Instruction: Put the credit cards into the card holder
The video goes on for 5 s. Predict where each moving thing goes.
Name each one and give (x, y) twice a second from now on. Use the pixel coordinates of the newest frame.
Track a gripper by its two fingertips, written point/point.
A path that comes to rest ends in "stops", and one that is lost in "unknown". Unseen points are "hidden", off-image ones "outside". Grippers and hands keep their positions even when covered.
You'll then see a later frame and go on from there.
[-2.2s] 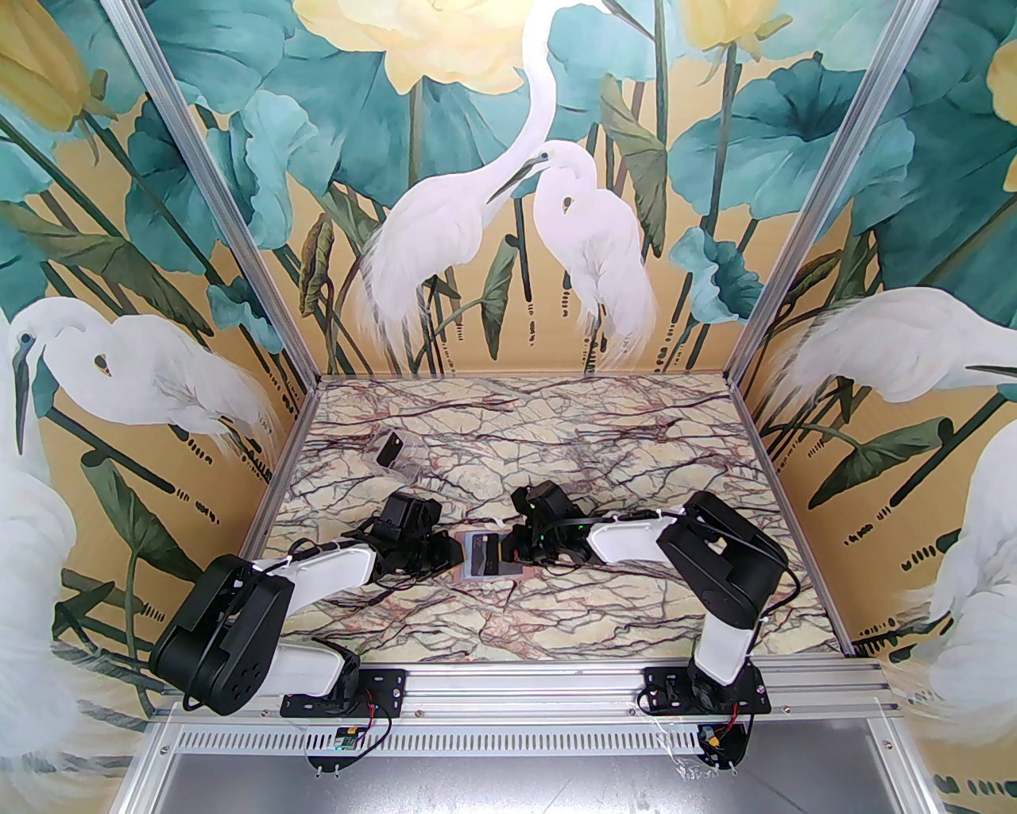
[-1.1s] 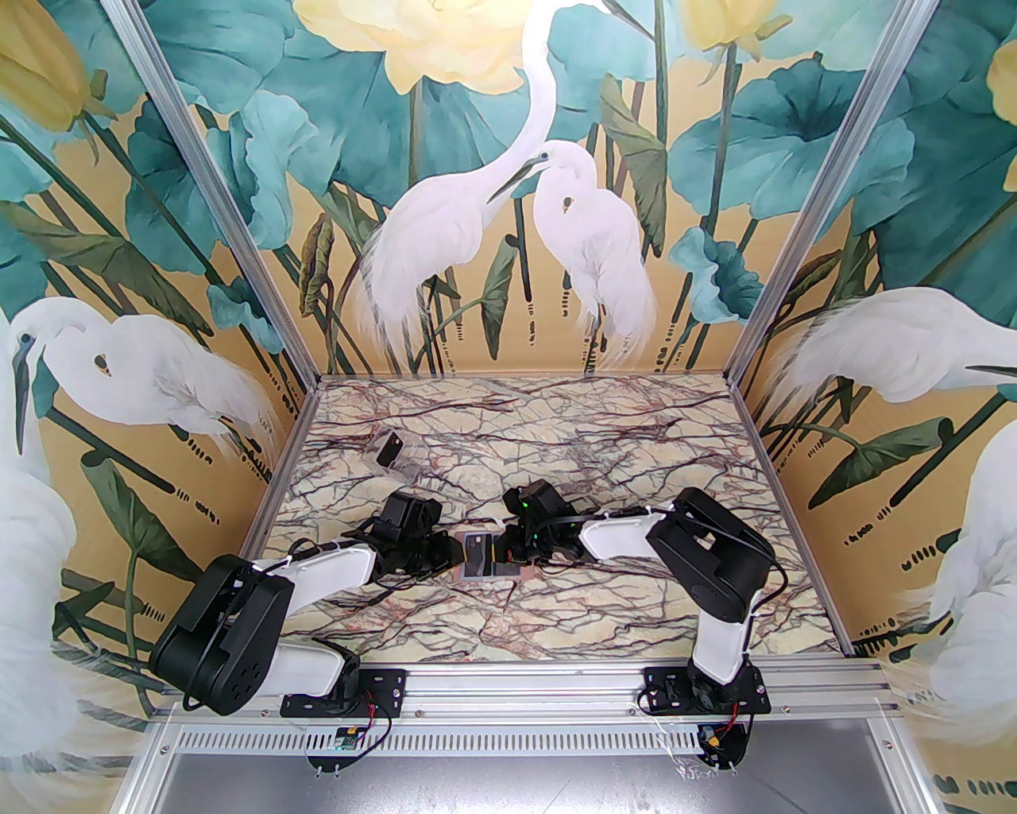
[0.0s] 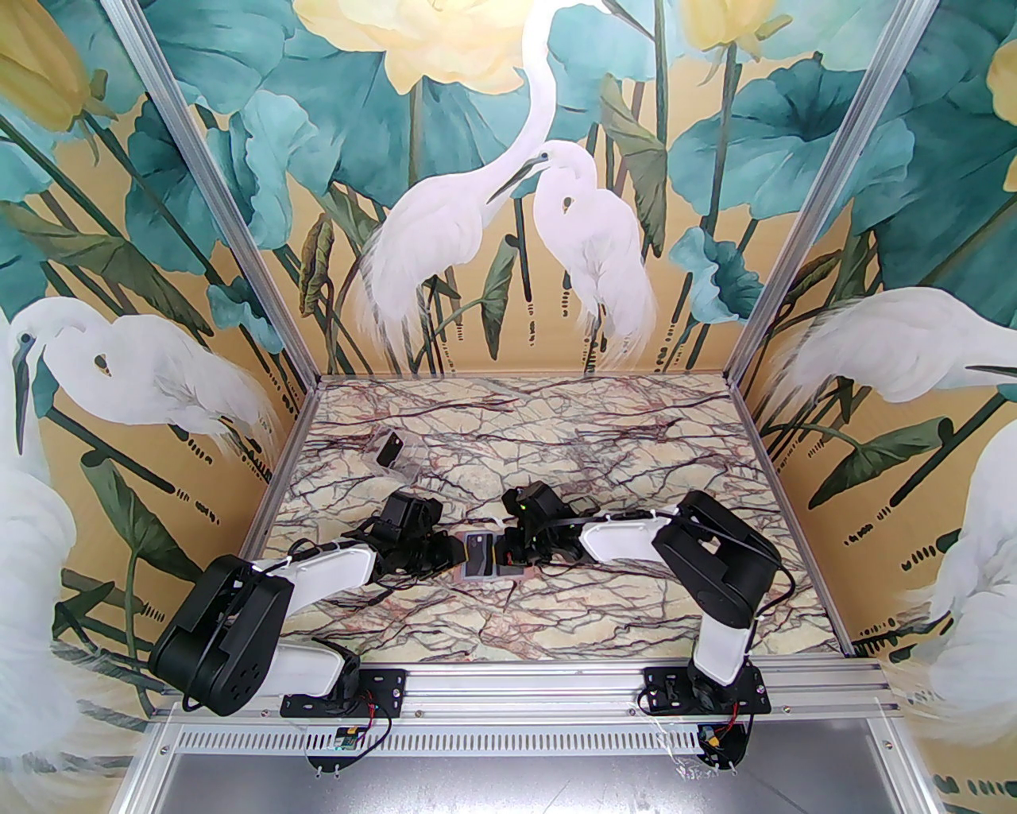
left gripper: (466, 558)/(464, 553) (466, 558)/(464, 553) (466, 558)/(464, 553) (462, 557)/(460, 552) (459, 556)/(458, 550) (467, 555)/(466, 549) (474, 554)/(472, 547) (476, 553)/(475, 546) (477, 552)/(476, 546) (481, 552)/(480, 546) (497, 555)/(496, 548)
right gripper: (494, 547)/(496, 558) (492, 547)/(494, 558) (491, 548)/(493, 558) (491, 548)/(493, 558) (491, 548)/(493, 558) (491, 548)/(493, 558) (491, 548)/(493, 558) (492, 548)/(494, 558) (493, 548)/(495, 558) (499, 547)/(500, 557) (522, 540)/(523, 550)

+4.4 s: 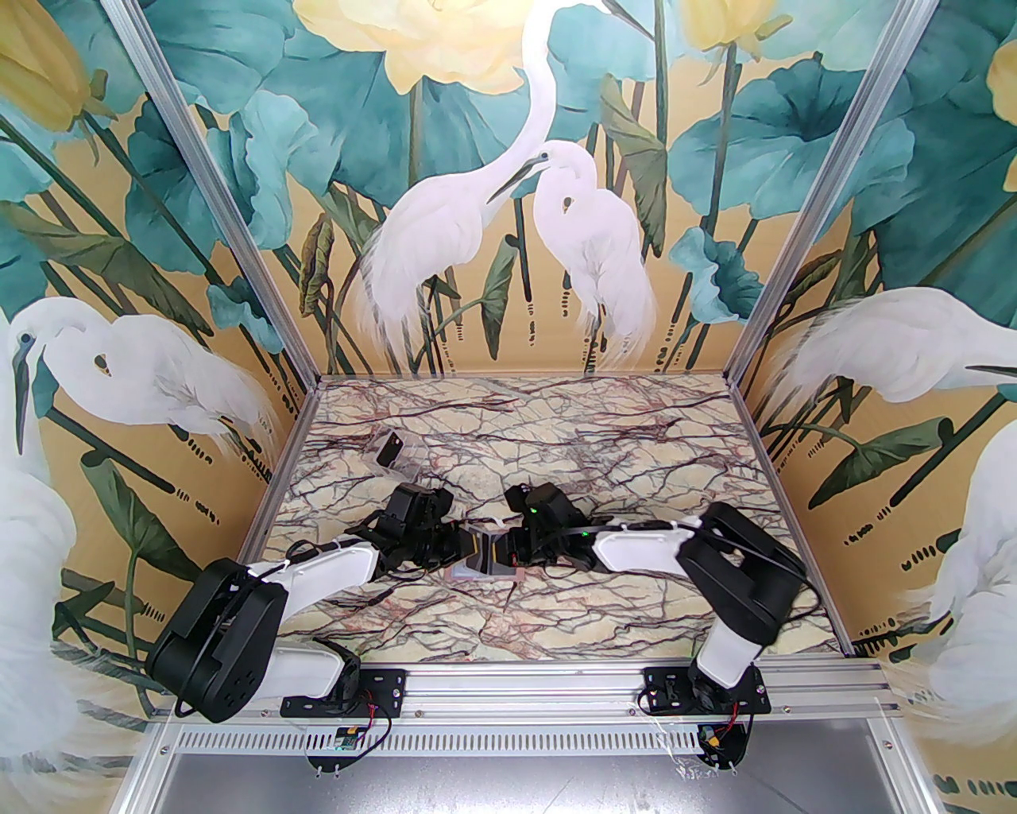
black credit card: (480, 552) (491, 553) (501, 553) stops
left gripper: (478, 552)/(477, 545) (494, 554)/(493, 548) (505, 554)/(505, 548) (477, 541)/(476, 535) (451, 520)/(450, 513) (427, 486)/(425, 476) (402, 436)/(399, 421) (403, 442)/(403, 424) (401, 451)/(403, 431) (398, 455)/(401, 435) (395, 454)/(398, 438)
right gripper: (494, 548)/(496, 558) (517, 541)/(519, 551) (534, 536)/(536, 545) (520, 534)/(521, 544) (501, 538)/(503, 547) (490, 541)/(491, 551) stops

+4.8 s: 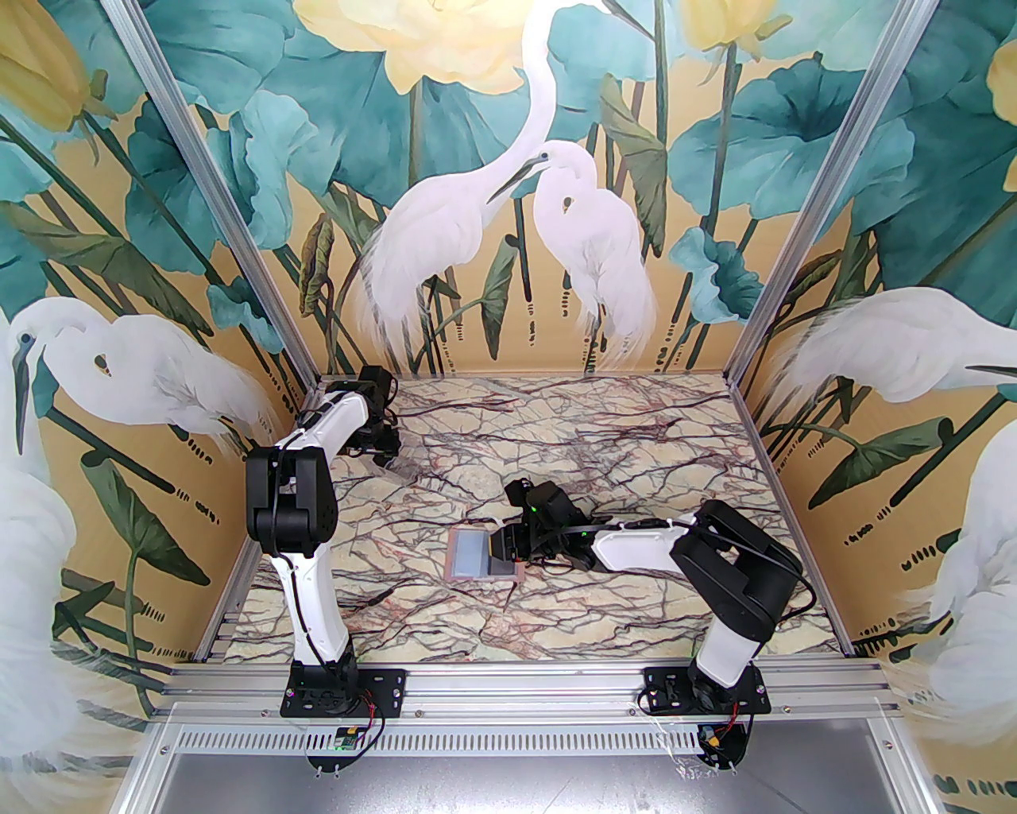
black credit card: (386, 450) (384, 450) (381, 450) (381, 450) (381, 450) (381, 450) (384, 458) (392, 471) (401, 483) stops
clear acrylic card stand: (392, 456) (391, 457) (389, 458) (389, 458) (389, 458) (389, 458) (391, 463) (399, 474) (407, 483) stops
left gripper: (396, 455)/(399, 437) (394, 452)/(396, 438) (392, 450)/(394, 439) (394, 451)/(396, 438) (399, 453)/(402, 435) (407, 456)/(410, 437) (415, 463)/(417, 445) (423, 474)/(424, 456) (429, 481)/(428, 463) (422, 475)/(421, 456) (419, 478)/(420, 459)

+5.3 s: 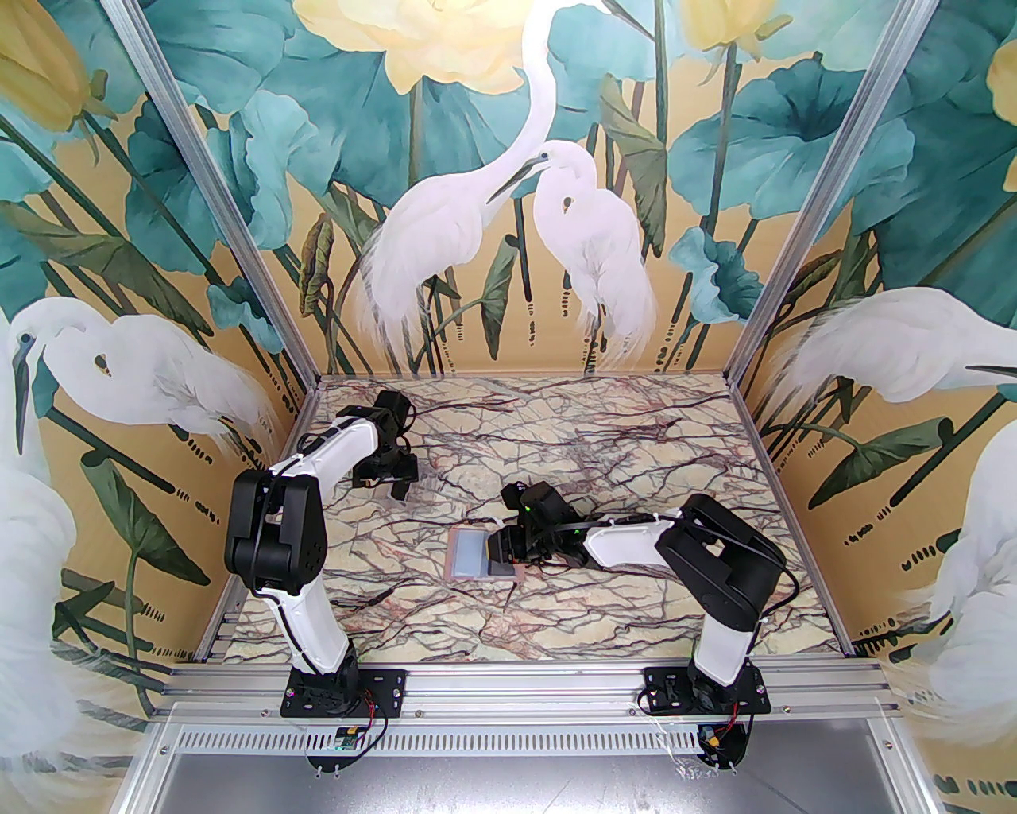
left gripper: (416, 480)/(418, 461) (414, 482)/(415, 463) (412, 483)/(412, 464) (407, 481)/(408, 464) (402, 479)/(404, 463) (397, 477)/(399, 460) (405, 474)/(405, 455) (408, 480)/(408, 463) (404, 484)/(406, 465) (402, 483)/(404, 466) (394, 480)/(396, 464)

